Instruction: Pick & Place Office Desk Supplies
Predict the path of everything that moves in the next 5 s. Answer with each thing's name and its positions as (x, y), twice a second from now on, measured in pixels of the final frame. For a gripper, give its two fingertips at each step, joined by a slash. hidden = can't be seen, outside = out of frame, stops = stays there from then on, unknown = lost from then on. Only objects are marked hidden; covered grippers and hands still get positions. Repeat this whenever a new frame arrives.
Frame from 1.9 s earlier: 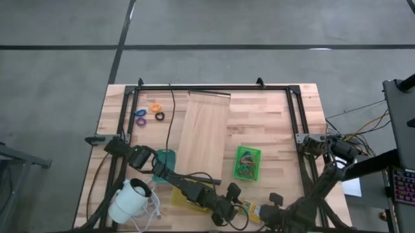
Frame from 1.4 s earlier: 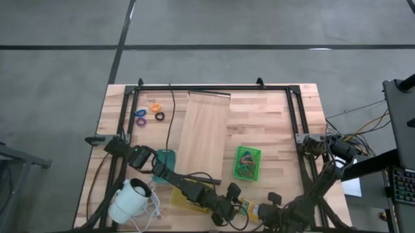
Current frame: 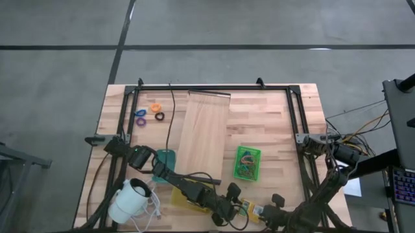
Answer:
robot's right gripper: (260, 217)/(260, 214) (260, 216)/(260, 213) (261, 217)/(262, 214) (264, 218)/(265, 215) (265, 217)/(266, 214) (265, 216)/(266, 214) (267, 217)/(268, 215) (268, 217)/(269, 215) (265, 216)/(266, 213) stops

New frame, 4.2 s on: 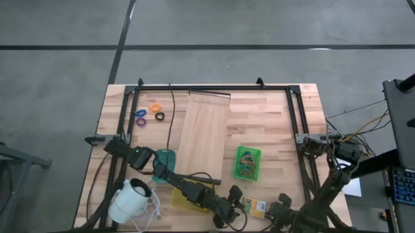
yellow battery pack: (255, 208) (254, 207) (254, 205) (255, 203) (255, 203) (255, 203) (255, 203) (255, 203) (255, 203) (251, 212) (250, 215)
robot's left gripper: (244, 207)/(239, 214) (244, 205)/(240, 212) (245, 198)/(242, 205) (245, 197)/(243, 203) (248, 194)/(249, 203) (243, 193)/(245, 201) (249, 201)/(246, 210) (249, 196)/(249, 204) (247, 197)/(246, 206) (246, 197)/(246, 205) (244, 200)/(246, 207)
robot's right gripper: (263, 215)/(264, 212) (262, 214)/(263, 212) (262, 215)/(263, 213) (262, 215)/(263, 213) (263, 216)/(263, 214) (263, 216)/(264, 214) (264, 220)/(265, 217) (259, 215)/(260, 212) (257, 203)/(258, 201) (252, 206)/(253, 204) (252, 213)/(252, 210)

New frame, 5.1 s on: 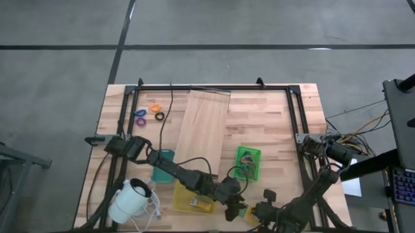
robot's left gripper: (245, 201)/(246, 208) (242, 201)/(243, 207) (242, 204)/(243, 210) (246, 202)/(246, 208) (237, 176)/(238, 182) (203, 156)/(205, 162) (175, 149)/(176, 155) (150, 159)/(148, 165) (153, 158)/(151, 164) (157, 161)/(155, 167) (158, 162)/(156, 168)

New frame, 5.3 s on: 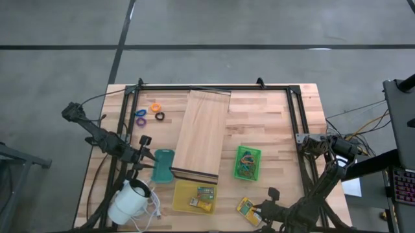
robot's right gripper: (252, 210)/(253, 207) (251, 210)/(252, 207) (249, 217)/(249, 214) (247, 230)/(247, 226) (250, 211)/(250, 208) (249, 209)/(246, 204) (245, 206)/(241, 199) (244, 207)/(240, 200) (243, 208)/(239, 201) (245, 206)/(241, 200) (246, 208)/(243, 203)

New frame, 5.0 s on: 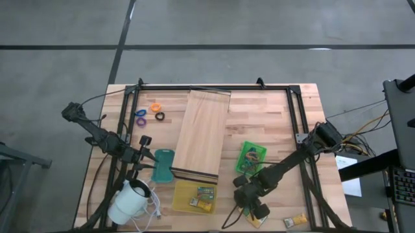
yellow battery pack: (253, 214) (253, 214) (252, 215) (251, 216) (250, 216) (243, 209) (233, 197) (225, 199) (213, 200) (199, 200) (191, 197)
robot's right gripper: (246, 208)/(243, 203) (246, 207)/(243, 203) (245, 206)/(244, 204) (245, 205)/(245, 205) (244, 205)/(244, 205) (242, 201)/(242, 201) (238, 195)/(238, 195) (234, 200)/(234, 200) (222, 209)/(222, 209) (198, 210)/(198, 210) (190, 199)/(190, 199)

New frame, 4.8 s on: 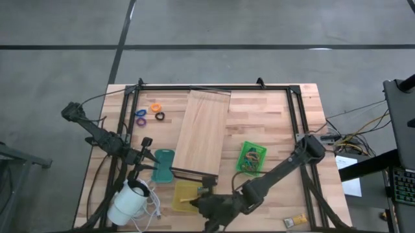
robot's right gripper: (191, 202)/(191, 202) (191, 195)/(191, 195) (192, 196)/(192, 196) (191, 198)/(192, 192) (202, 200)/(201, 193) (240, 208)/(241, 201) (278, 218)/(281, 212) (306, 232)/(305, 226) (302, 224)/(301, 215) (298, 227)/(296, 217) (296, 225)/(295, 217)

